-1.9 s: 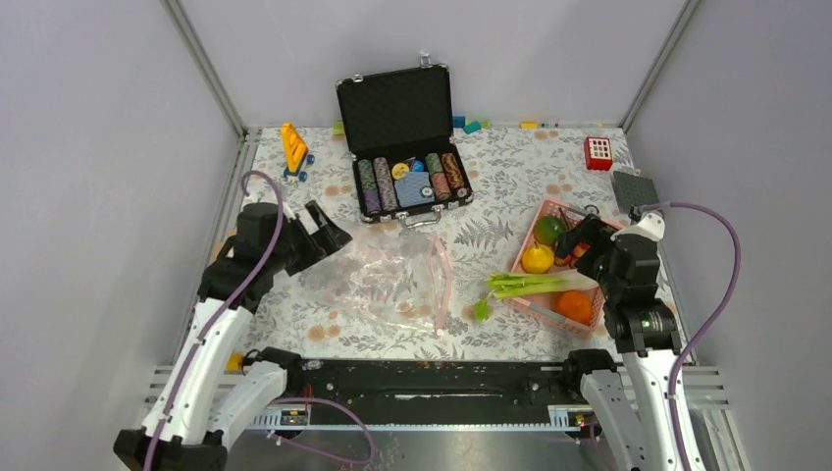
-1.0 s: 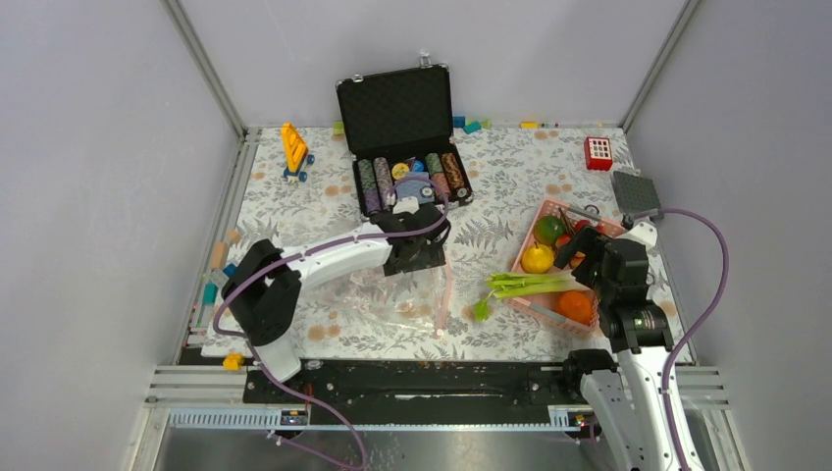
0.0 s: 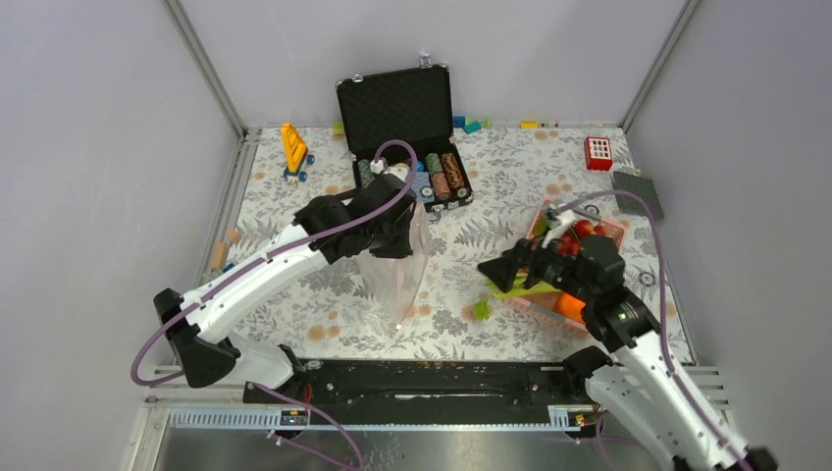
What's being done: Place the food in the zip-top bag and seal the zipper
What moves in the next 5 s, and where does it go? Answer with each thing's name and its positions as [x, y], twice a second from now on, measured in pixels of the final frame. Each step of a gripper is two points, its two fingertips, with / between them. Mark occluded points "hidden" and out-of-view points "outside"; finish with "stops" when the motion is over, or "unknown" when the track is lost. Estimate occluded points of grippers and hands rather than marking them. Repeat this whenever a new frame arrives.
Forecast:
robot's left gripper: [408, 250]/[409, 250] [399, 258]/[400, 258] [388, 261]/[389, 262] [332, 241]/[354, 240] [366, 253]/[401, 256] [395, 261]/[396, 261] [381, 261]/[382, 261] [388, 252]/[390, 252] [394, 240]/[396, 240] [379, 244]/[380, 244] [374, 250]/[376, 250]
robot's right gripper: [477, 265]/[501, 253] [405, 264]/[434, 247] [440, 240]/[440, 240] [449, 238]/[449, 238] [452, 248]/[452, 248] [453, 250]/[453, 250] [460, 243]/[460, 243] [443, 249]/[475, 243] [496, 241]/[535, 240] [491, 295]/[518, 268] [501, 309]/[517, 273]

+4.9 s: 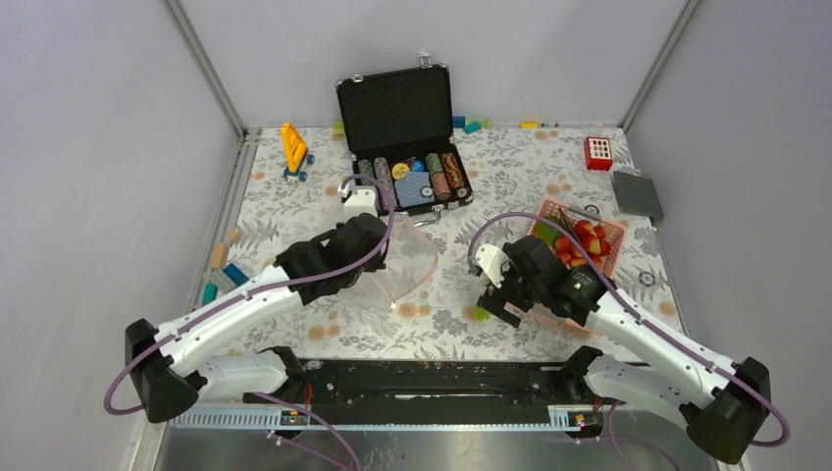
clear zip-top bag: [389, 260] [386, 264] [384, 263] [395, 255] [413, 251] [415, 253] [417, 257] [422, 259] [433, 259] [442, 269] [448, 265]
green celery stalk: [534, 288] [532, 288] [533, 278] [545, 250] [557, 231] [494, 234] [453, 241] [436, 251] [433, 254] [438, 269] [440, 273]
robot's left gripper: [375, 249]/[376, 249] [375, 251]/[376, 252] [372, 252]/[374, 252] [388, 240]/[389, 240] [411, 240]/[412, 240] [420, 245]/[422, 245] [426, 248]/[427, 248] [424, 237]/[425, 237] [424, 228]/[425, 229] [431, 231]/[433, 231] [432, 227]/[433, 227]
robot's right gripper: [498, 310]/[514, 275] [499, 294]/[513, 260] [505, 272]/[506, 269] [540, 229]/[542, 228] [561, 207]/[565, 205] [494, 206]/[496, 203] [446, 230]/[448, 227] [428, 246]/[430, 243] [428, 242]/[436, 231] [432, 266]/[455, 223] [426, 237]/[460, 209]

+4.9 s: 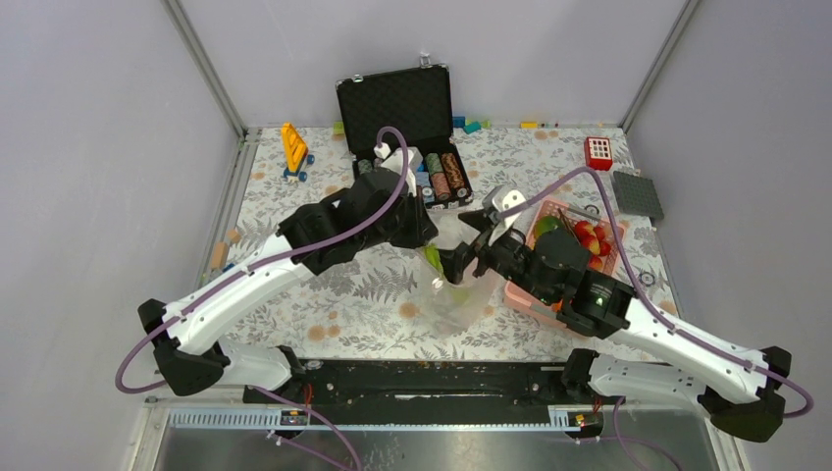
clear zip-top bag: [454, 268] [401, 240] [381, 244] [379, 250] [382, 252] [384, 255] [385, 256] [390, 258] [397, 261] [393, 260] [385, 258]
green celery stalk: [446, 275] [394, 260] [376, 267] [373, 270] [374, 271] [374, 274] [374, 276] [381, 278] [392, 282] [390, 282] [379, 280]
yellow pear: hidden [537, 260] [537, 260] hidden hidden hidden [543, 243] [498, 246] [428, 255] [404, 256] [383, 247]
robot's left gripper: [434, 229]/[436, 229] [389, 217]/[390, 217] [347, 216]/[348, 216] [376, 236]/[378, 236] [380, 239]/[381, 239] [380, 244]/[381, 244] [381, 243]/[382, 243] [390, 245]/[391, 245] [407, 249]/[408, 249] [399, 244]/[401, 244] [374, 242]/[376, 242]
robot's right gripper: [427, 246]/[459, 214] [455, 191]/[496, 177] [523, 239]/[563, 245] [523, 255]/[558, 259] [531, 250]/[561, 257] [542, 249]/[554, 252] [553, 243]/[566, 247] [502, 242]/[512, 240] [438, 244]/[445, 239] [428, 251]/[452, 231] [479, 235]/[515, 224]

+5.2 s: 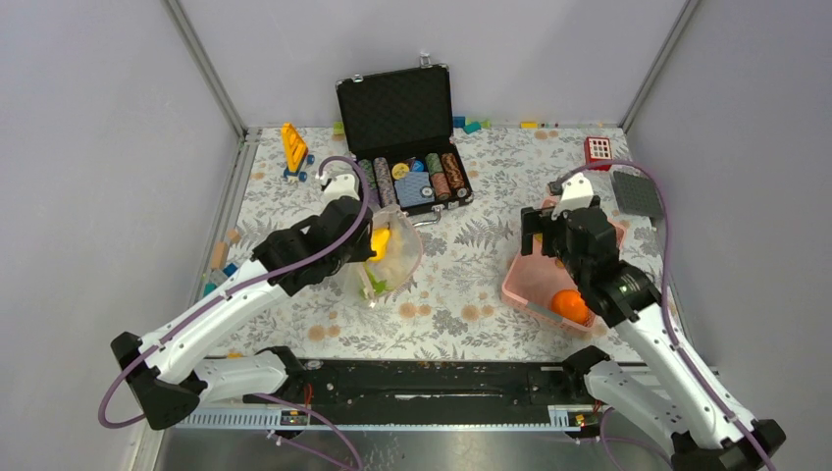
clear zip-top bag: [380, 258] [381, 259] [381, 259] [382, 259] [388, 260] [397, 257] stops
green celery stalk: [372, 277] [372, 280] [372, 280] [373, 280] [378, 282] [392, 280] [394, 280] [391, 277] [387, 277] [395, 277] [395, 277]
yellow pear: [376, 245] [377, 245] [378, 245] [379, 245] [384, 245] [392, 249] [394, 252] [394, 252] [391, 252] hidden hidden
bunch of red fruit: hidden [581, 248] [581, 248] [581, 243] [564, 224] [471, 219] [427, 234] [431, 247] [424, 257] [425, 250] [415, 247]
robot's left gripper: [367, 240]/[368, 240] [369, 241]/[370, 241] [369, 243]/[370, 243] [373, 243]/[374, 243] [382, 246]/[383, 246] [399, 242]/[400, 242] [402, 244]/[403, 244] [402, 244]/[403, 244] [404, 243]/[405, 243] [411, 250]/[412, 250] [408, 252]/[409, 253]
robot's right gripper: [522, 227]/[563, 219] [552, 233]/[582, 210] [562, 239]/[581, 223] [577, 230]/[577, 230] [585, 210]/[585, 210] [490, 210]/[490, 210] [448, 219]/[448, 219] [455, 237]/[455, 237] [443, 257]/[443, 257] [436, 238]/[436, 238] [424, 228]/[424, 228]

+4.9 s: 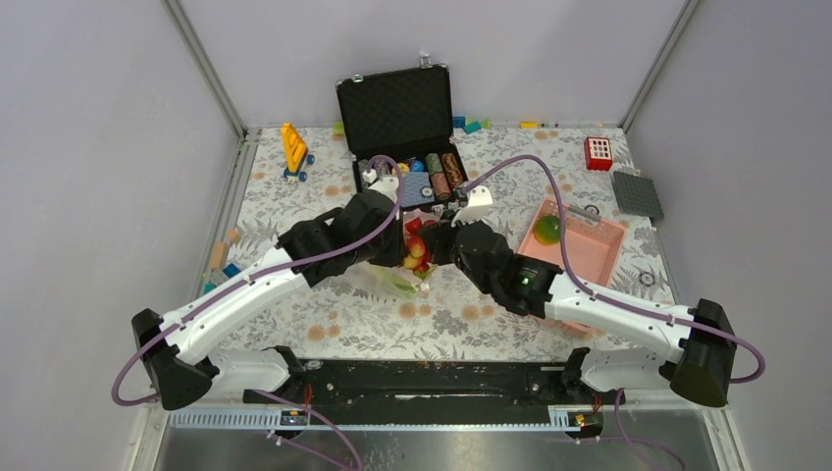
clear zip-top bag: [397, 258] [394, 256] [393, 260] [394, 264] [395, 264] [393, 264] [381, 256] [360, 247] stops
green celery stalk: [395, 277] [394, 276] [394, 281] [395, 285] [396, 286] [387, 287] [367, 278] [347, 267] stops
bunch of red fruit: [416, 247] [412, 247] [410, 251] [411, 256] [410, 258] [401, 262] [383, 257] [361, 247] stops
robot's left gripper: [407, 252]/[409, 252] [408, 251]/[410, 251] [398, 260]/[399, 260] [404, 258]/[406, 259] [408, 257]/[409, 257] [393, 246]/[394, 246] [368, 231]/[369, 231] [343, 223]/[344, 222] [341, 223]/[343, 223] [343, 225]/[344, 224] [348, 225]/[350, 224]
robot's right gripper: [424, 231]/[424, 231] [417, 223]/[417, 223] [403, 267]/[403, 267] [417, 250]/[417, 250] [408, 246]/[413, 245] [403, 266]/[433, 244] [510, 226]/[548, 233] [553, 237]/[583, 259] [542, 218]/[568, 241] [541, 224]/[565, 248] [544, 222]/[561, 239]

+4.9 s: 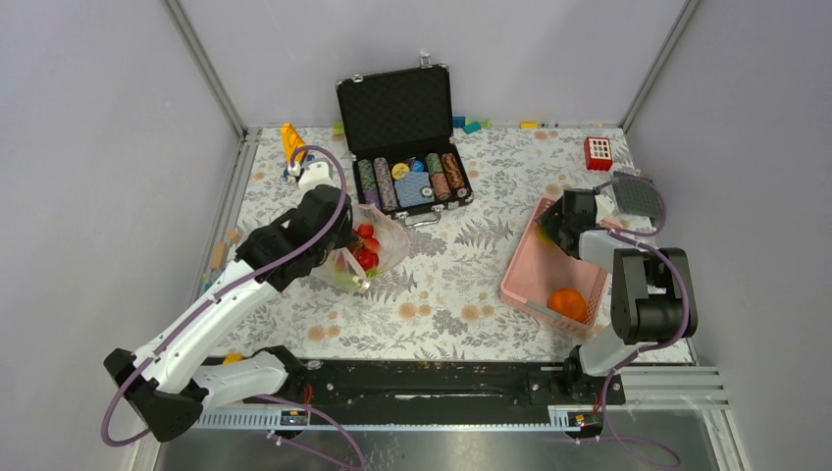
clear zip-top bag: [363, 248] [368, 252] [392, 263] [407, 262] [409, 264] [410, 266] [414, 266] [417, 267] [407, 260] [391, 258] [368, 261]
green celery stalk: [348, 269] [354, 272] [373, 284] [393, 284] [397, 286] [399, 288] [399, 289] [399, 289] [395, 282] [382, 281] [354, 287]
bunch of red fruit: [361, 247] [368, 251] [391, 263] [412, 262] [413, 263] [414, 264] [415, 264] [416, 264] [401, 259] [381, 258] [349, 262]
green mango: [550, 229] [559, 235] [516, 238] [462, 259] [450, 259] [442, 260] [439, 269] [439, 270] [417, 248] [393, 240] [364, 244]
robot's left gripper: [347, 224]/[348, 224] [362, 232]/[363, 232] [396, 245]/[397, 245] [419, 244]/[420, 245] [417, 247]/[419, 247] [417, 244]/[418, 244] [416, 243]/[417, 243] [415, 242]/[417, 242] [373, 221]/[375, 221] [354, 222]/[356, 222] [335, 223]/[336, 223]
robot's right gripper: [543, 221]/[561, 239] [551, 226]/[571, 243] [509, 233]/[522, 237] [446, 262]/[458, 255] [416, 258]/[446, 254] [421, 249]/[456, 245] [438, 237]/[473, 231] [465, 258]/[468, 257] [436, 214]/[436, 214] [431, 233]/[431, 233] [420, 246]/[430, 241]

